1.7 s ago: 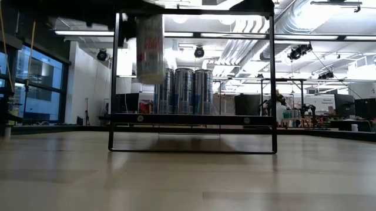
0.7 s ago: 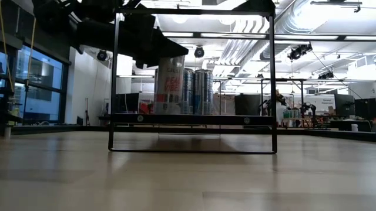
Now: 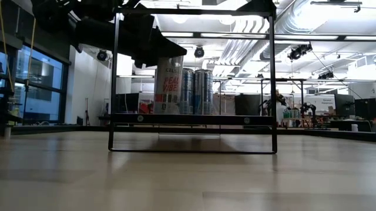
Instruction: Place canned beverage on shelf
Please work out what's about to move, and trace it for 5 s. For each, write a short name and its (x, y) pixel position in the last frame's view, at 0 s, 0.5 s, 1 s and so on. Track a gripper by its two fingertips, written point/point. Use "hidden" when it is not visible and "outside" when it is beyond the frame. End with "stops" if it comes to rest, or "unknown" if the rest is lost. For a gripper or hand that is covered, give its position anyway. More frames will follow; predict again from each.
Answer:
white Celsius can: (169, 81) (168, 81) (167, 81) (167, 81) (167, 81) (167, 81) (167, 81) (167, 81) (176, 78) (201, 71) (216, 64)
robot's left gripper: (178, 61)/(184, 55) (177, 63)/(184, 56) (176, 46)/(186, 32) outside outside outside outside outside outside outside outside
robot's right gripper: outside/(230, 14) outside/(230, 14) outside/(230, 13) outside/(218, 1) outside/(183, 15) (170, 40)/(174, 49) (166, 50)/(169, 58) (165, 57)/(167, 64) (167, 54)/(171, 62) (190, 42)/(195, 49) (223, 41)/(232, 50)

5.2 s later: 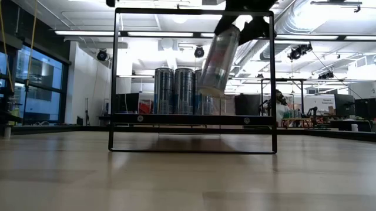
white Celsius can: (219, 61) (208, 76) (204, 80) stops
robot's right gripper: (216, 37)/(229, 48) (198, 54)/(214, 58) (193, 59)/(209, 63) (191, 58)/(210, 63) (187, 45)/(202, 49) (238, 27)/(243, 33) (245, 7)/(245, 22) (215, 25)/(214, 38) (210, 29)/(208, 42) (210, 34)/(209, 45) (209, 39)/(211, 48)

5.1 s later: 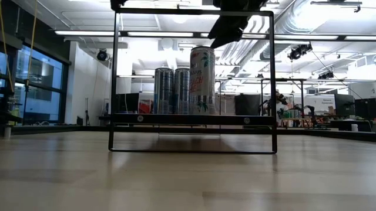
white Celsius can: (202, 81) (202, 81) (201, 81) (201, 81) (201, 81) (202, 80) (203, 80) (203, 79) (202, 77) (192, 68) (175, 65)
robot's right gripper: (209, 39)/(211, 48) (209, 38)/(210, 46) (205, 47)/(202, 58) (201, 45)/(197, 56) (201, 41)/(197, 54) (203, 42)/(197, 54) (202, 41)/(196, 53) (203, 49)/(197, 58) (202, 52)/(197, 61) (188, 46)/(196, 56) (167, 45)/(177, 53)

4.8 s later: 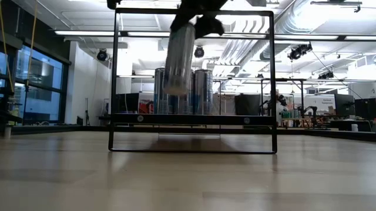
white Celsius can: (179, 59) (168, 74) (164, 83) stops
robot's right gripper: (174, 33)/(184, 43) (158, 53)/(170, 61) (157, 61)/(171, 67) (153, 63)/(171, 71) (159, 59)/(177, 68) (200, 40)/(209, 50) (238, 12)/(243, 40) outside outside outside outside

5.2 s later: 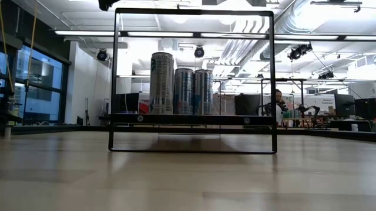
white Celsius can: hidden hidden hidden hidden hidden hidden hidden (203, 15) (201, 27) (199, 42) (198, 55)
robot's left gripper: outside outside outside outside outside outside outside outside (140, 6)/outside (149, 41)/(158, 7) (164, 48)/(170, 34)
robot's right gripper: outside outside outside outside outside outside outside outside (207, 33)/(212, 43) stops

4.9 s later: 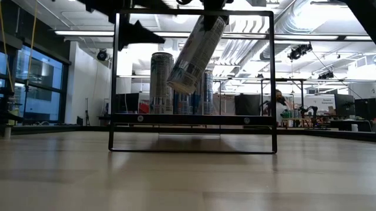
white Celsius can: (197, 53) (201, 62) (204, 70) (207, 72) (206, 72) (203, 72) (199, 73) (197, 73) (195, 73) (185, 64) (180, 63)
black metal frame shelf: (193, 81) (193, 81) (193, 81) (193, 81) (193, 81) (193, 81) (193, 81) (193, 81) (193, 81) (171, 70) (163, 67)
robot's left gripper: (167, 42)/(176, 20) (167, 65)/(167, 64) (177, 89)/(177, 89) (183, 102)/(183, 102) (181, 107)/(181, 107) (181, 108)/(181, 108) (181, 109)/(181, 109) (181, 110)/(181, 110) (181, 110)/(181, 110) (160, 98)/(160, 98) (156, 91)/(156, 91)
robot's right gripper: (208, 33)/(211, 44) (208, 35)/(211, 46) (215, 49)/(218, 58) (215, 50)/(219, 60) (209, 49)/(213, 60) (203, 49)/(209, 60) (198, 51)/(206, 61) (197, 51)/(205, 61) (200, 47)/(209, 61) (226, 9)/(224, 29) (245, 8)/(247, 31)

